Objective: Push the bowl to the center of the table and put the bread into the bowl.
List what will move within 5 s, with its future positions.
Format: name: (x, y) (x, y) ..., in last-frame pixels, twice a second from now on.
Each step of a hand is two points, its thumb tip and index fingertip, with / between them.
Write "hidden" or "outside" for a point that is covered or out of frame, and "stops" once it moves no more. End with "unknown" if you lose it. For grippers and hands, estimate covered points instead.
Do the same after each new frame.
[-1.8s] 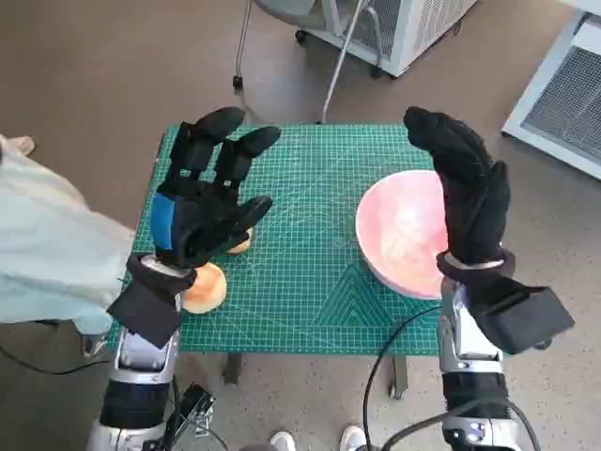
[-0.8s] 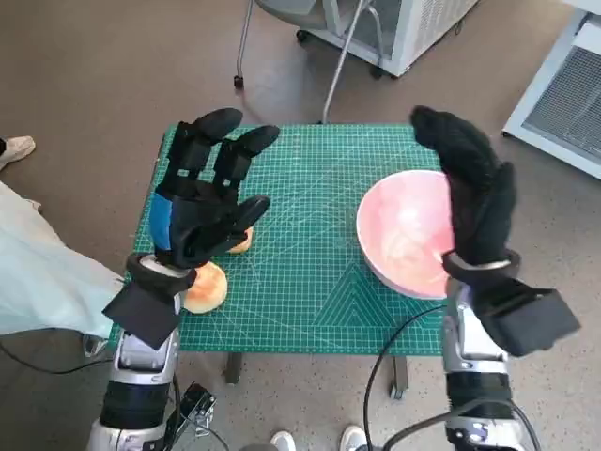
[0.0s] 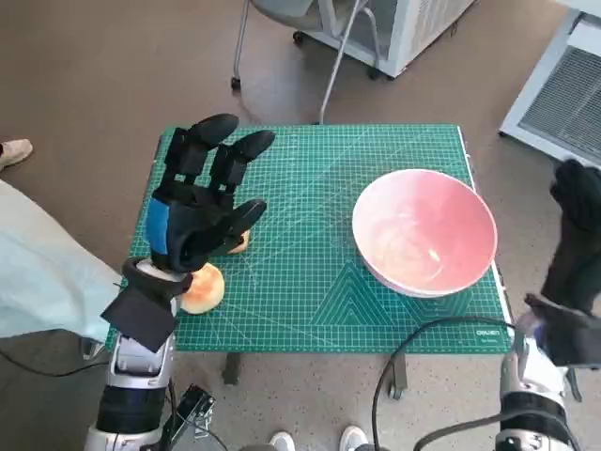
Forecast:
pink bowl: (427, 234) (427, 234) (427, 234) (404, 235) (374, 225) stops
hand on the left: (265, 203)/(273, 134) (265, 201)/(273, 133) (262, 200)/(270, 133) (254, 204)/(258, 133) (239, 204)/(244, 138) (232, 207)/(237, 143) (220, 209)/(224, 147) (199, 207)/(199, 145) (188, 206)/(184, 141) (199, 214)/(196, 145) (215, 232)/(214, 156)
hand on the right: (599, 212)/(567, 162) (599, 238)/(565, 198) (582, 212)/(540, 189) (546, 187)/(501, 168) (523, 158)/(476, 137) (501, 147)/(453, 129) (495, 138)/(447, 121) (522, 129)/(472, 105) (539, 135)/(476, 94) (523, 171)/(438, 113) (513, 183)/(422, 127)

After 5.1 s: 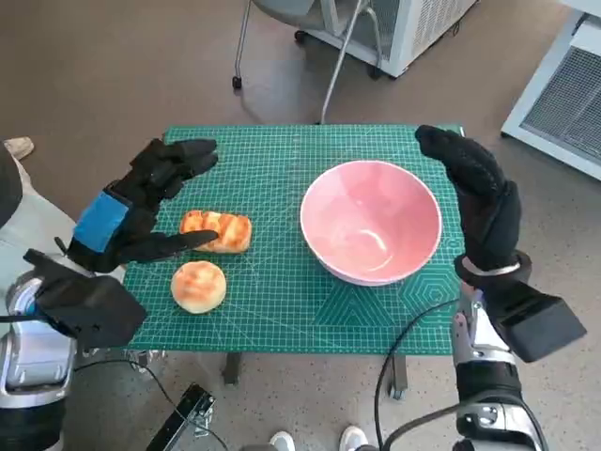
long ridged bread: (215, 232) (215, 232) (215, 232) (215, 232) (215, 234) (215, 236) (208, 238) (200, 207) (212, 163) (283, 170) (337, 188)
hand on the left: (218, 235)/(217, 158) (223, 240)/(229, 159) (227, 235)/(235, 159) (231, 244)/(240, 178) (228, 250)/(240, 197) (224, 254)/(239, 216) (216, 255)/(232, 221) (207, 226)/(226, 187) (215, 187)/(241, 139) (279, 195)/(311, 151) (328, 211)/(365, 173)
hand on the right: (512, 182)/(421, 128) (506, 183)/(414, 130) (501, 184)/(411, 132) (505, 184)/(413, 132) (508, 186)/(417, 133) (511, 189)/(422, 134) (507, 190)/(418, 137) (506, 193)/(416, 138) (507, 194)/(417, 138) stops

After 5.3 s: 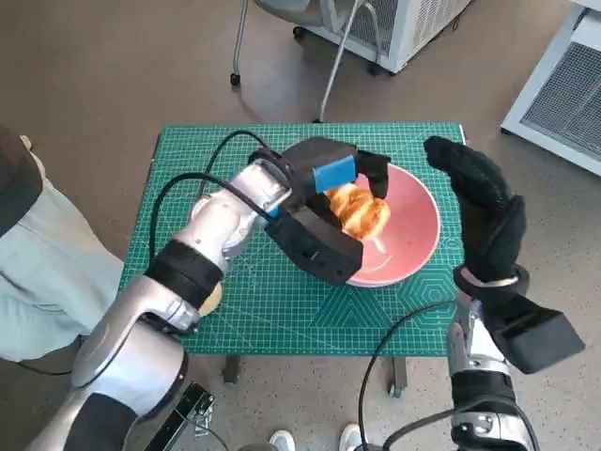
long ridged bread: (355, 208) (362, 221) (369, 235) stops
round bread bun: (197, 290) (197, 290) (197, 290) (197, 290) (197, 290) (197, 290) (197, 290) (197, 285) (196, 270) (199, 265) (237, 177)
hand on the left: (344, 229)/(380, 196) (337, 219)/(380, 175) (330, 209)/(380, 154) (270, 220)/(320, 159) (201, 260)/(240, 189) (173, 298)/(205, 221) (178, 311)/(210, 245) (188, 311)/(220, 261) (197, 301)/(227, 251) (203, 287)/(235, 256) (247, 207)/(278, 168)
hand on the right: (518, 196)/(428, 140) (519, 198)/(430, 142) (519, 200)/(432, 144) (512, 198)/(424, 143) (500, 195)/(411, 144) (495, 194)/(405, 146) (500, 194)/(408, 146) (506, 194)/(414, 145) stops

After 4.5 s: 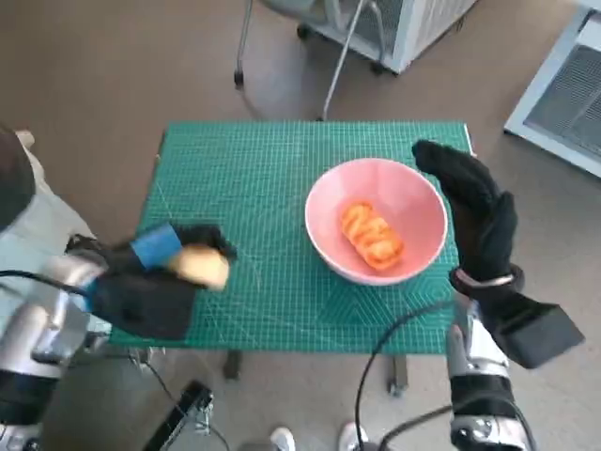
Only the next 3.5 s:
round bread bun: (199, 265) (237, 177) (317, 180) (365, 207) (350, 233) (342, 239) stops
hand on the left: (203, 287)/(235, 256) (247, 207)/(278, 168) (323, 208)/(359, 177) (366, 230)/(405, 205) (360, 241)/(405, 189) (358, 244)/(399, 167) (320, 197)/(346, 119) (268, 178)/(280, 86)
hand on the right: (508, 193)/(417, 144) (507, 194)/(416, 146) (512, 197)/(422, 148) (523, 199)/(433, 149) (529, 202)/(440, 151) (530, 198)/(441, 145) (541, 185)/(449, 126) (550, 155)/(448, 91)

